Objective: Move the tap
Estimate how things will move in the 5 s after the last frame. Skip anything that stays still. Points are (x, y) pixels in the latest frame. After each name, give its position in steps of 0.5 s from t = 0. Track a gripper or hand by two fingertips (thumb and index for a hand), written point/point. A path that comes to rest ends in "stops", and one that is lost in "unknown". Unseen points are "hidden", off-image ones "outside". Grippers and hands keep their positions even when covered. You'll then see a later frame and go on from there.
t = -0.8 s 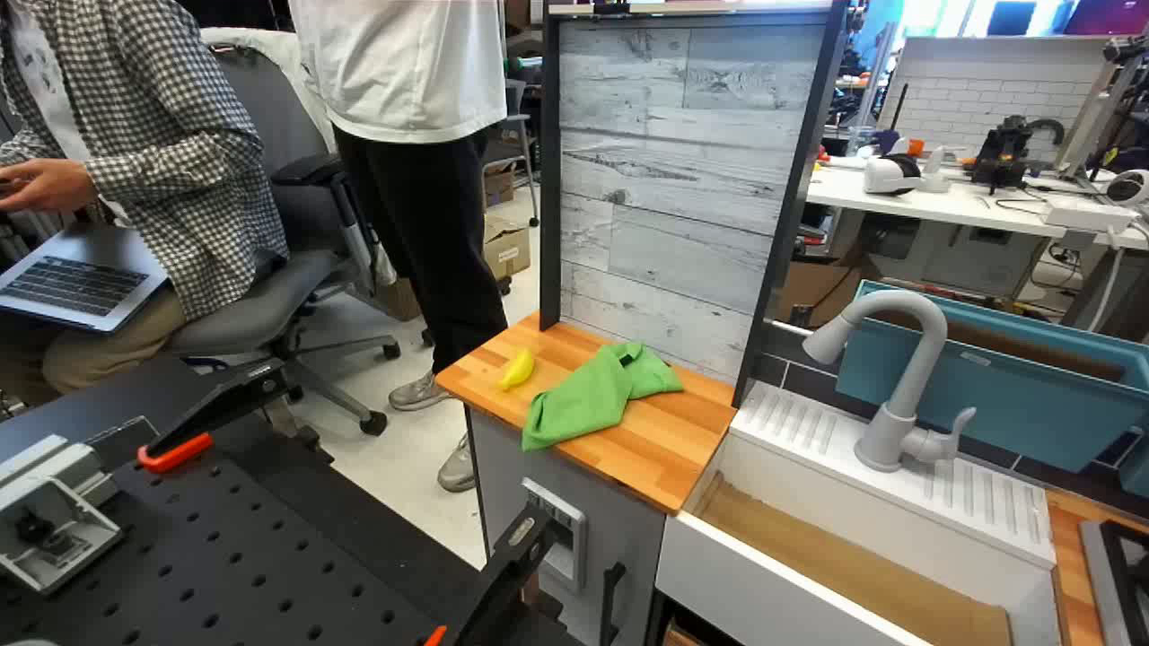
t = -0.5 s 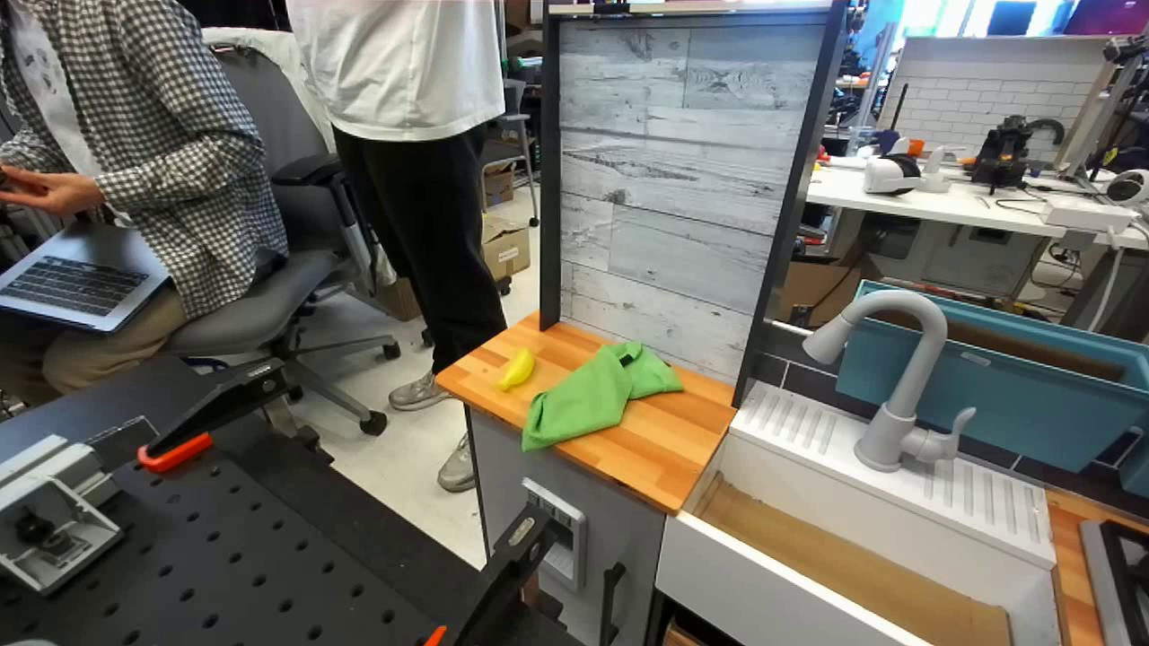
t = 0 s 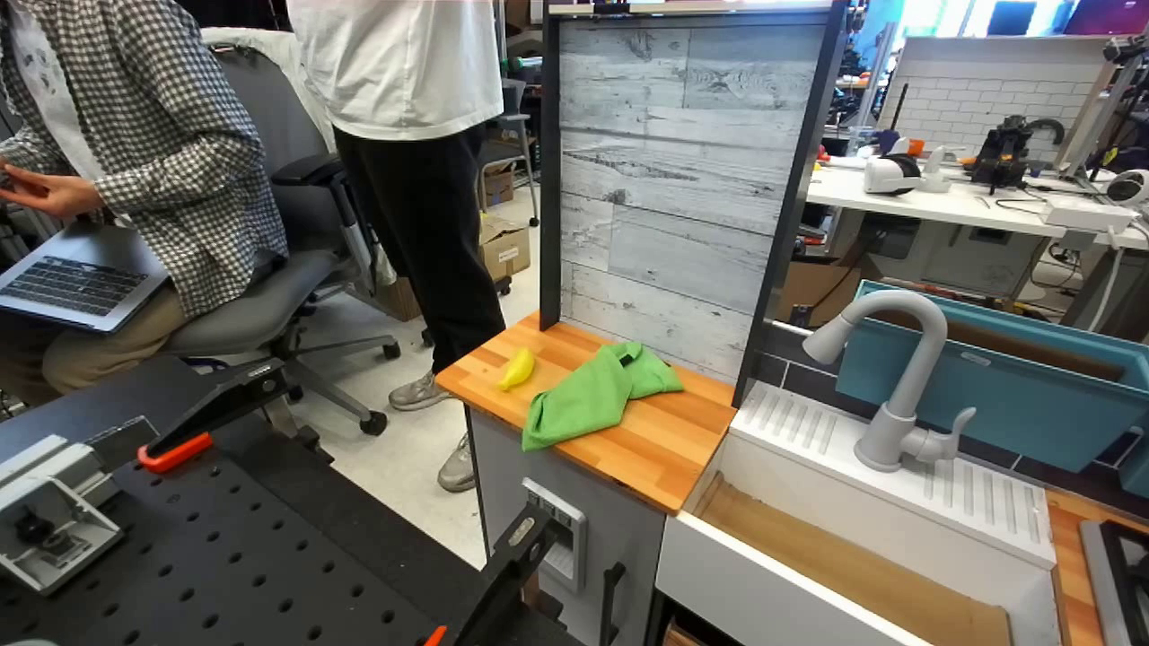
seated person's hand: (5, 167)/(0, 185) (4, 162)/(0, 181) (14, 180)/(15, 194) (21, 189)/(22, 200) (23, 187)/(24, 197) (26, 185)/(28, 196) (29, 185)/(32, 196) (31, 185)/(35, 196) (30, 194)/(33, 202) (6, 180)/(7, 198) outside
gripper: outside outside outside/(486, 34) (751, 136)/(642, 136) (779, 231)/(708, 193) (860, 281)/(796, 228) (900, 317)/(848, 259) (878, 331)/(841, 275) (843, 320)/(822, 285) (852, 324)/(834, 296) (882, 323)/(857, 281)

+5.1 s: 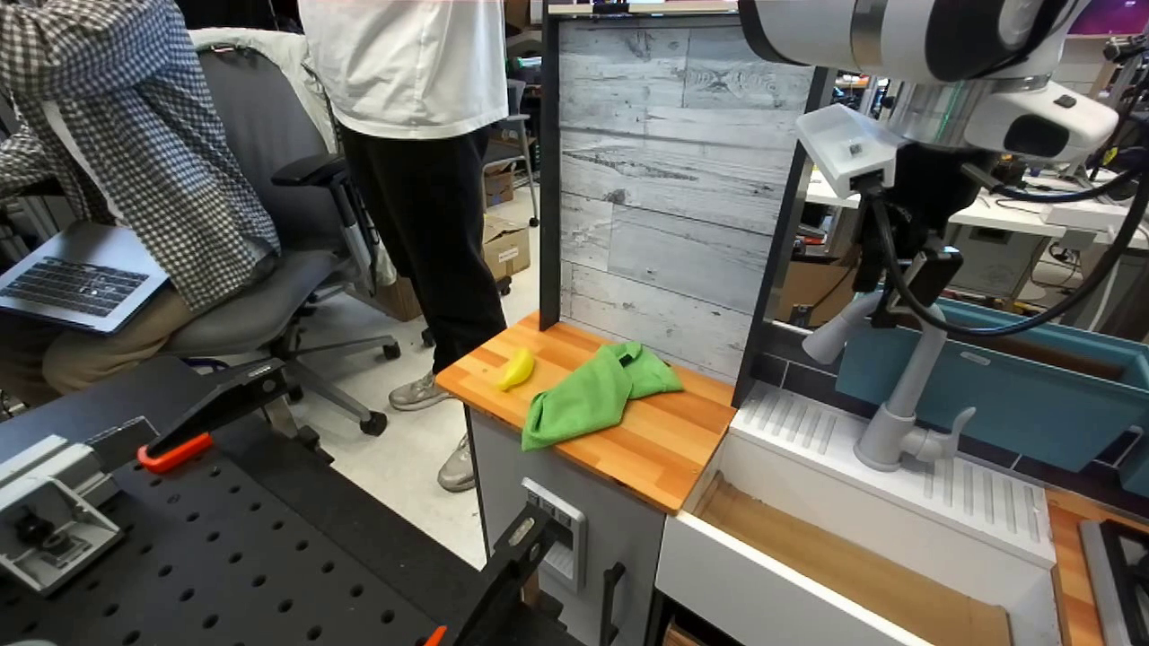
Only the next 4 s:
seated person's hand: outside outside (118, 232)/(130, 252) (115, 233)/(128, 253) (123, 240)/(123, 254) (149, 252)/(155, 273) (153, 267)/(158, 296) outside outside
gripper: (883, 324)/(864, 290) (876, 324)/(869, 311) (883, 326)/(871, 314) (900, 338)/(881, 325) (931, 353)/(907, 341) (984, 376)/(905, 342) (1015, 379)/(905, 338) (1027, 364)/(914, 325) (1035, 328)/(915, 290)

